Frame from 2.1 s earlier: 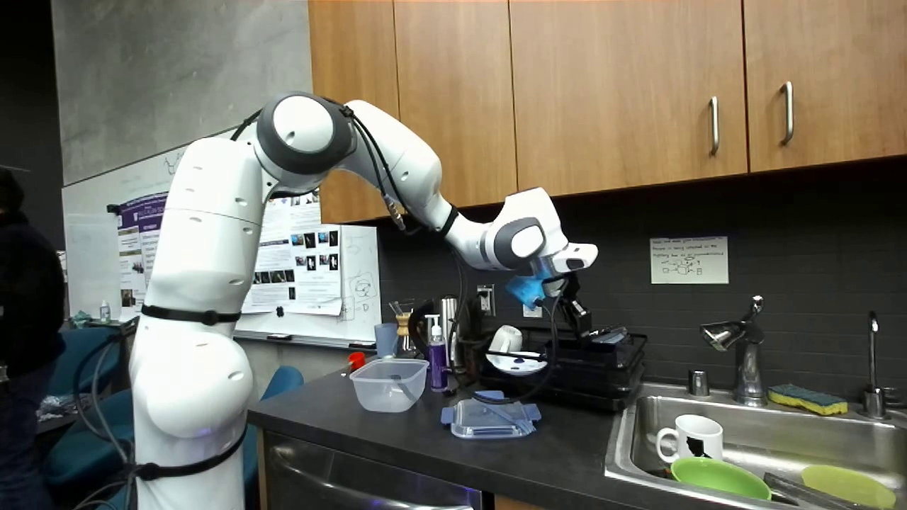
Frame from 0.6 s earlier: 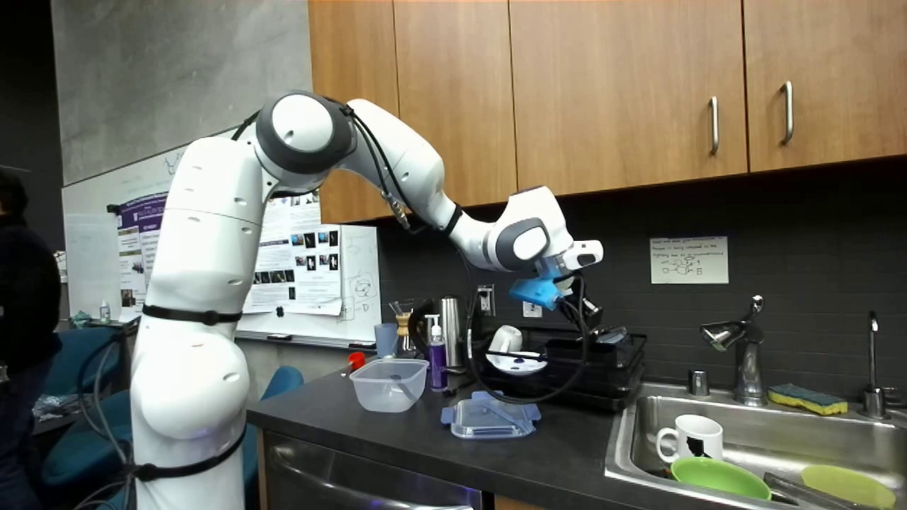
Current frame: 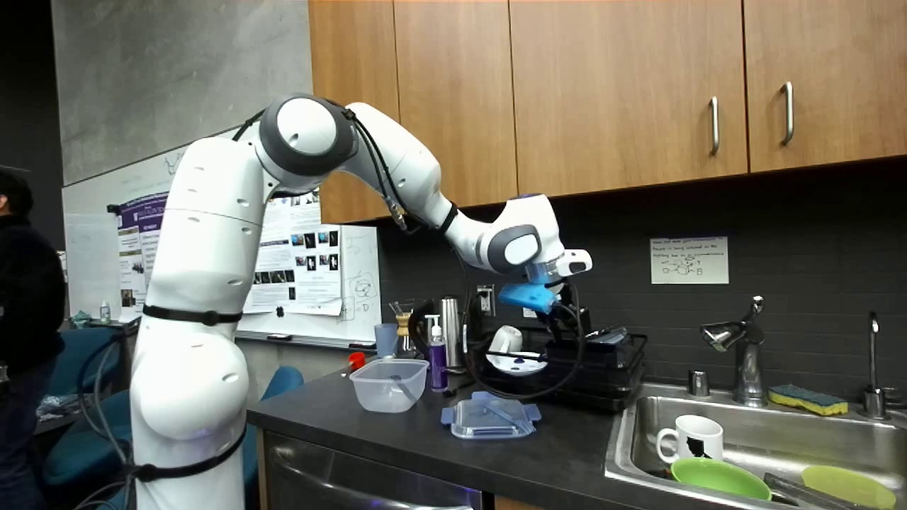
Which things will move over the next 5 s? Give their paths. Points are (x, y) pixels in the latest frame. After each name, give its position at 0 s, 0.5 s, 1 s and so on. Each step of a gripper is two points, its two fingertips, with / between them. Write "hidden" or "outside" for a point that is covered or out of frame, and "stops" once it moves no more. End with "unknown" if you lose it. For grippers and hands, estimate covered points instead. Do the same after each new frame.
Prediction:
thin dark utensil: (601, 348) (601, 348) (601, 348) (601, 348) (601, 348) (601, 349) (602, 351) (602, 347) (599, 340) (590, 325) (580, 312)
gripper: (582, 348)/(560, 341) (573, 351)/(566, 349) (588, 351)/(568, 346) (598, 350)/(564, 341) (603, 348)/(568, 339) (602, 345)/(579, 340) (594, 345)/(587, 343) (594, 340)/(588, 339) (595, 329)/(593, 328) (593, 308)/(592, 308) (584, 289)/(583, 289)

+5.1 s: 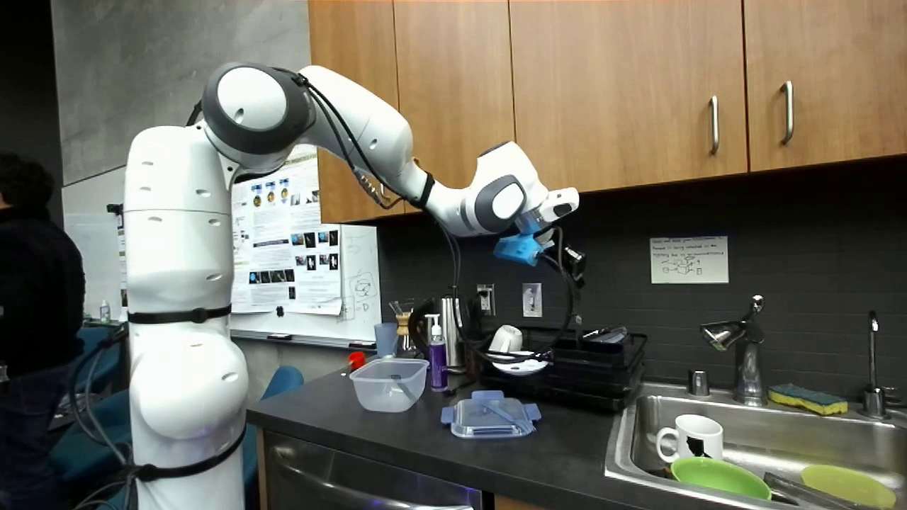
thin dark utensil: (578, 310) (556, 310) (533, 309) (510, 309) (488, 310) (466, 312) (443, 315) (419, 322) (403, 324) (394, 329) (393, 344)
gripper: (582, 287)/(582, 287) (569, 272)/(568, 272) (545, 274)/(545, 274) (514, 280)/(513, 279) (487, 280)/(486, 280) (465, 276)/(464, 276) (439, 291)/(439, 291) (413, 300)/(413, 300) (398, 294)/(398, 294) (389, 299)/(388, 299) (383, 308)/(382, 308)

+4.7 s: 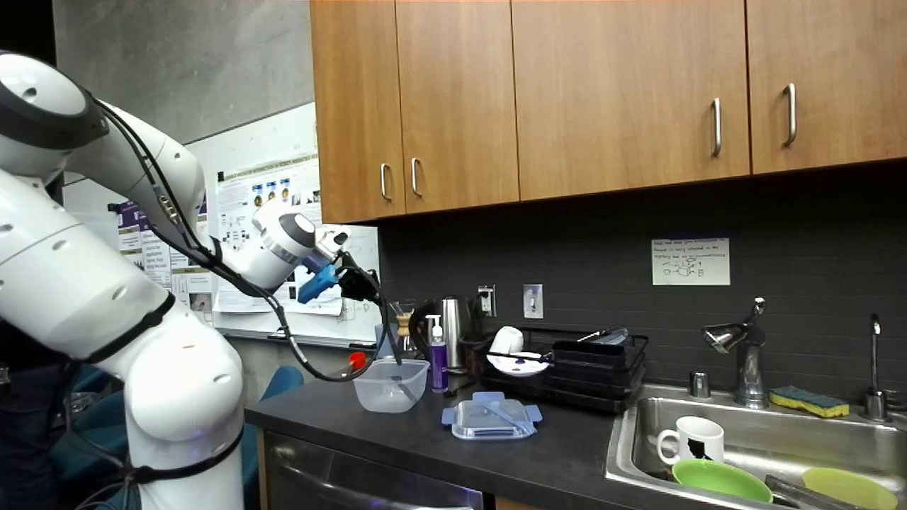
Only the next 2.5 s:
thin dark utensil: (391, 333) (394, 353) (398, 373) (400, 387) stops
gripper: (385, 303)/(385, 304) (382, 310)/(382, 311) (391, 311)/(380, 317) (404, 299)/(383, 309) (444, 269)/(424, 274) (497, 298)/(481, 293)

